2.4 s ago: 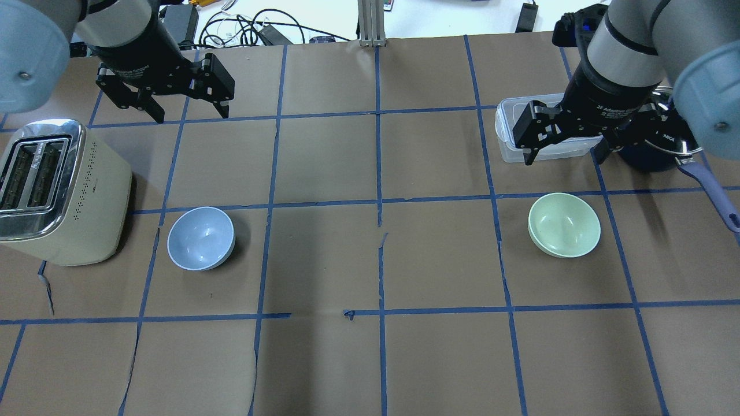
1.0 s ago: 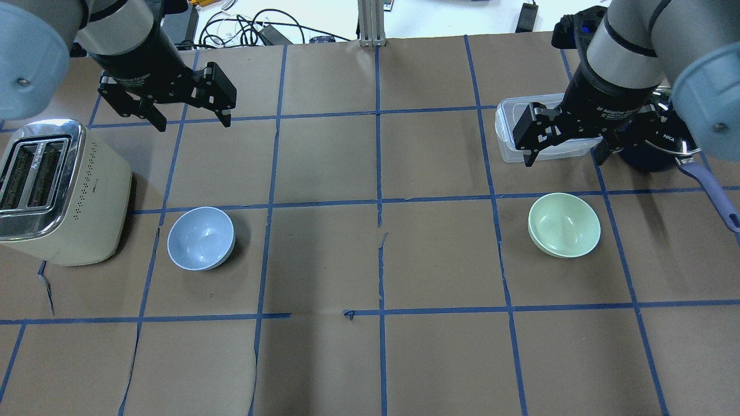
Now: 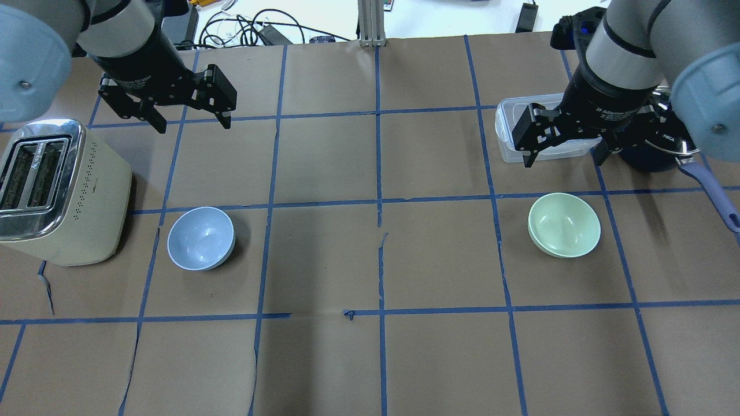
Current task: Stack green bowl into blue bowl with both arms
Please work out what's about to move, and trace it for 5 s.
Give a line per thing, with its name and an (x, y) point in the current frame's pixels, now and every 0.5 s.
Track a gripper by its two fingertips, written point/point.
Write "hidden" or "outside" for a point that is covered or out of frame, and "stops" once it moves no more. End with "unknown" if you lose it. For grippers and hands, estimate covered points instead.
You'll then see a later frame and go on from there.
blue bowl: (201, 238) (201, 238) (201, 238) (201, 238) (201, 238) (201, 238) (206, 235) (219, 223) (284, 203) (362, 212) (384, 224)
green bowl: (564, 225) (564, 225) (564, 225) (564, 225) (564, 225) (564, 225) (564, 225) (564, 225) (564, 225) (569, 223) (578, 205)
robot's left gripper: (163, 130)/(224, 127) (163, 132)/(224, 129) (148, 142)/(207, 139) (135, 209)/(183, 205) (146, 243)/(189, 239) (158, 246)/(194, 243) (174, 247)/(183, 246) (187, 232)/(189, 232) (256, 215)/(258, 214) (336, 226)/(338, 226) (362, 245)/(364, 244)
robot's right gripper: (528, 162)/(591, 161) (528, 162)/(591, 161) (528, 162)/(592, 161) (522, 156)/(582, 154) (516, 176)/(568, 176) (506, 199)/(552, 200) (507, 219)/(551, 221) (508, 227)/(551, 229) (518, 231)/(538, 233) (530, 228)/(533, 228) (541, 209)/(544, 209)

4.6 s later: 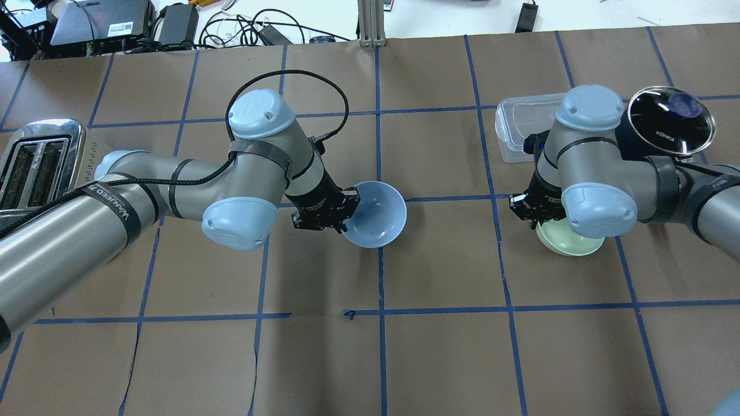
blue bowl: (373, 214) (386, 226) (391, 233) stops
green bowl: (570, 223) (580, 202) (574, 184) (529, 165) (469, 180) (430, 198) (401, 214) (394, 222) (392, 225) stops
robot's left gripper: (342, 230)/(344, 229) (363, 247)/(366, 245) (344, 234)/(361, 226) (273, 183)/(305, 177) (188, 137)/(234, 136) (163, 122)/(223, 122) stops
robot's right gripper: (532, 226)/(535, 226) (542, 206)/(544, 206) (536, 187)/(539, 187) (490, 162)/(492, 163) (433, 173)/(435, 174) (387, 199)/(389, 199) (368, 212)/(370, 212) (360, 221)/(362, 222) (354, 218)/(373, 221) (380, 166)/(426, 173) (443, 133)/(495, 138)

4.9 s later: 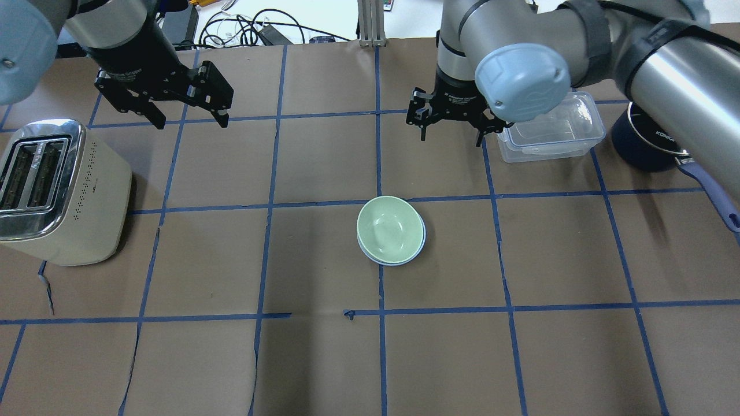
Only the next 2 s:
robot's right gripper: (425, 139)/(475, 144) (481, 139)/(538, 139) (496, 145)/(555, 145) (503, 142)/(563, 144) (509, 140)/(571, 143)

